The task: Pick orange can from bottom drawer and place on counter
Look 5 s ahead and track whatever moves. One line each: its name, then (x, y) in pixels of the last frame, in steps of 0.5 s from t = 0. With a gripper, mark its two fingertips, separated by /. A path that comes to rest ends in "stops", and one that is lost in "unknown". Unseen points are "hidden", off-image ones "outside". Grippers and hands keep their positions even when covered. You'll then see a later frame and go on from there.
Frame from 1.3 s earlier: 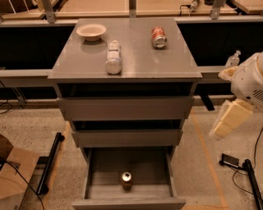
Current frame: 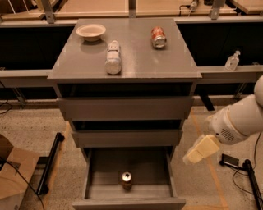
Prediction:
gripper with yellow fingers: (186, 162)/(186, 156) (178, 169)/(178, 164) (168, 171)/(169, 167) (157, 171)/(158, 168) (150, 173)/(152, 169) (147, 175)/(149, 172) (141, 175)/(142, 171) (127, 178)/(129, 174) (123, 179)/(124, 175) stops

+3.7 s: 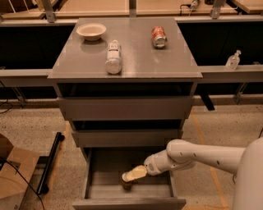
gripper with yellow fingers: (123, 179)/(125, 175) (123, 179)/(124, 175) (122, 179)/(124, 175) (122, 179)/(123, 175) (121, 179)/(122, 175) (119, 179)/(121, 176) (118, 180)/(119, 177) (116, 181)/(118, 178) (114, 180)/(116, 177) (117, 180)/(118, 176) (121, 177)/(122, 173)

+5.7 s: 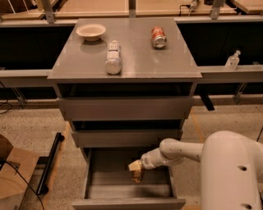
orange patterned can: (138, 173) (148, 162) (158, 147) (169, 121) (173, 109) (182, 95) (205, 64) (205, 26) (190, 1) (176, 2) (171, 10)
gripper with yellow fingers: (130, 169)/(130, 165) (139, 157)/(139, 153) (148, 142)/(147, 138) (156, 116)/(155, 111) (159, 104)/(159, 99) (167, 90)/(166, 84) (188, 57)/(187, 50) (194, 27)/(192, 19) outside outside outside

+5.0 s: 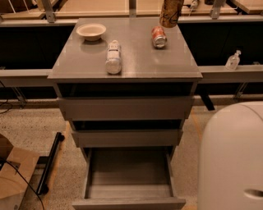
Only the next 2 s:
orange patterned can: (171, 10) (170, 23) (167, 35) (165, 46) (162, 51)
gripper with yellow fingers: outside (157, 16)/(157, 10) (156, 25)/(156, 19) (152, 36)/(153, 30) (146, 42)/(150, 34)

